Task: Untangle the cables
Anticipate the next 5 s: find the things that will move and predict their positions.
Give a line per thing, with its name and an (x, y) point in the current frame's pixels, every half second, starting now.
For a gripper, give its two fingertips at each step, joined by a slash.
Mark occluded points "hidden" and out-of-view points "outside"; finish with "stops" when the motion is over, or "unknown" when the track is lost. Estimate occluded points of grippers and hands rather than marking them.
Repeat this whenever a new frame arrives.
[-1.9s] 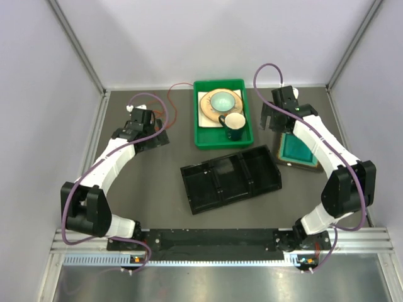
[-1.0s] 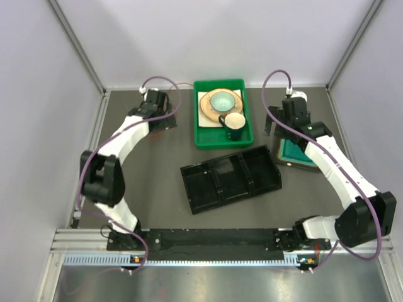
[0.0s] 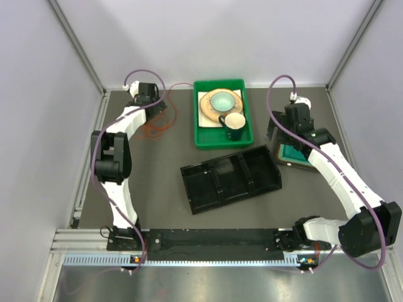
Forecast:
red cable: (167, 109) (167, 109) (167, 109) (167, 109) (166, 109) (159, 98) (138, 50) (152, 44) (168, 51) stops
robot's left gripper: (148, 117)/(161, 108) (159, 114)/(159, 114) (149, 99)/(165, 93) (147, 122)/(161, 110) (154, 111)/(156, 109) (150, 93)/(150, 93) (144, 24)/(144, 24) (155, 6)/(155, 6) (175, 21)/(175, 21) stops
robot's right gripper: (269, 134)/(291, 138) (267, 137)/(289, 141) (263, 134)/(284, 139) (264, 135)/(286, 140) (265, 138)/(287, 143) (264, 138)/(286, 143) (260, 136)/(281, 141) (242, 131)/(263, 132) (202, 131)/(218, 122) (171, 121)/(186, 111) (169, 122)/(185, 112)

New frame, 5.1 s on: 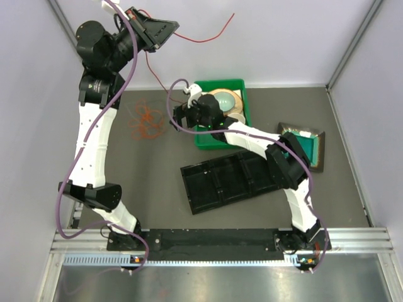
red cable: (170, 49) (169, 52) (170, 54) (182, 68) (211, 96) (240, 124) (264, 140) (277, 146) (275, 154) (267, 163) (263, 168)
robot's left gripper: (176, 23)/(176, 23) (176, 23)/(176, 23) (176, 23)/(176, 23) (181, 32)/(181, 32) (222, 71)/(222, 71) (248, 112)/(248, 112) (270, 137)/(270, 137) (283, 154)/(283, 154) (275, 162)/(275, 162) (262, 161)/(271, 162) (255, 150)/(265, 152)
robot's right gripper: (170, 122)/(186, 112) (175, 128)/(190, 118) (170, 121)/(185, 112) (191, 128)/(191, 128) (244, 133)/(244, 133) (266, 141)/(266, 141) (281, 145)/(281, 145) (296, 143)/(296, 143) (289, 149)/(289, 149) (277, 154)/(277, 154) (273, 151)/(273, 151)

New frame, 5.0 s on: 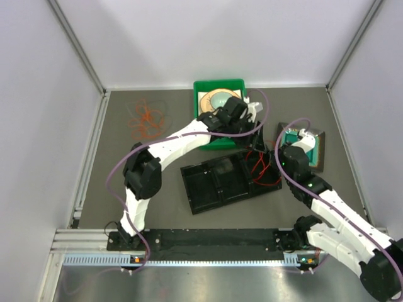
orange cable: (147, 121) (147, 121) (147, 121) (147, 121) (147, 121) (147, 121) (147, 121) (147, 121) (147, 121) (145, 111) (144, 89)
thin grey cable: (154, 116) (154, 116) (154, 116) (154, 116) (154, 116) (154, 116) (154, 116) (154, 116) (154, 116) (151, 115) (149, 108)
robot's left gripper: (254, 148)/(265, 150) (217, 126)/(225, 124) (210, 122)/(218, 120) (210, 121)/(218, 119) (210, 121)/(218, 119) (206, 119)/(214, 116) (177, 111)/(191, 108) (148, 114)/(165, 111) (144, 115)/(156, 112) (145, 111)/(145, 111) (123, 56)/(123, 56)
robot's right gripper: (273, 151)/(273, 151) (260, 159)/(266, 161) (262, 144)/(274, 148) (262, 150)/(264, 151) (262, 154)/(262, 154) (257, 148)/(270, 150) (265, 140)/(282, 143) (264, 140)/(281, 144) (263, 141)/(280, 145) (263, 141)/(280, 145) (260, 142)/(276, 145)

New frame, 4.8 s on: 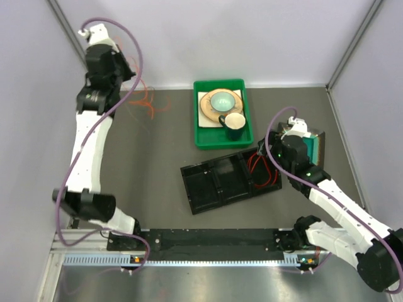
orange cable: (142, 89) (147, 89) (152, 92) (152, 95) (153, 96) (154, 97) (157, 98) (149, 104) (135, 109) (154, 111) (168, 116)
thin grey cable: (146, 107) (154, 111) (162, 116) (161, 117) (160, 118) (162, 118) (181, 117) (251, 105) (295, 96) (299, 98) (291, 113)
robot's left gripper: (126, 64)/(126, 64) (136, 62)/(136, 62) (144, 65)/(144, 65) (145, 68)/(145, 68) (145, 69)/(145, 69) (145, 69)/(145, 69) (139, 70)/(139, 70) (118, 81)/(118, 81) (115, 83)/(115, 83) (141, 82)/(141, 82) (151, 89)/(151, 89)
robot's right gripper: (261, 142)/(277, 145) (256, 141)/(270, 143) (202, 126)/(216, 122) (177, 127)/(191, 121) (168, 121)/(179, 115) (168, 120)/(172, 118) (190, 123)/(190, 123) (272, 86)/(272, 86) (315, 87)/(315, 87) (309, 89)/(309, 89) (304, 96)/(304, 96)

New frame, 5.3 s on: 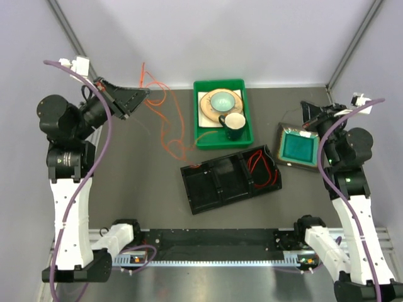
orange cable: (170, 120) (176, 133) (192, 138) (197, 136) (202, 151) (198, 153) (191, 153) (194, 158) (198, 167) (199, 157) (199, 153)
thin grey cable: (284, 125) (298, 128) (284, 135) (287, 133) (285, 135) (286, 129) (283, 130) (267, 136) (244, 144) (232, 145) (231, 151)
robot's left gripper: (150, 89)/(150, 89) (169, 99)/(169, 99) (183, 107)/(183, 107) (189, 99)/(189, 99) (194, 127)/(194, 127) (186, 122)/(186, 122) (182, 123)/(182, 123) (188, 133)/(188, 133) (198, 149)/(198, 149) (194, 130)/(194, 130) (194, 128)/(194, 128)
robot's right gripper: (304, 101)/(304, 101) (306, 107)/(306, 107) (305, 111)/(305, 111) (303, 111)/(303, 111) (301, 112)/(301, 112) (300, 107)/(300, 107) (297, 107)/(297, 107) (271, 110)/(271, 110) (258, 115)/(258, 115) (241, 122)/(241, 122) (237, 131)/(237, 131)

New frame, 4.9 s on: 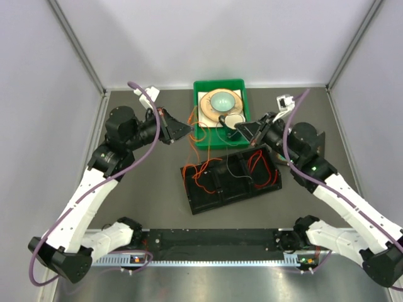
thin grey cable: (230, 145) (234, 169) (228, 172) (228, 172) (227, 173) (226, 173) stops
robot's right gripper: (237, 125)/(237, 125) (235, 151)/(235, 151) (230, 162)/(230, 162) (230, 159)/(241, 157) (230, 158)/(236, 157) (217, 162)/(224, 160) (216, 167)/(220, 166) (223, 169)/(223, 169) (228, 167)/(229, 167) (217, 170)/(220, 170) (222, 171)/(222, 171)

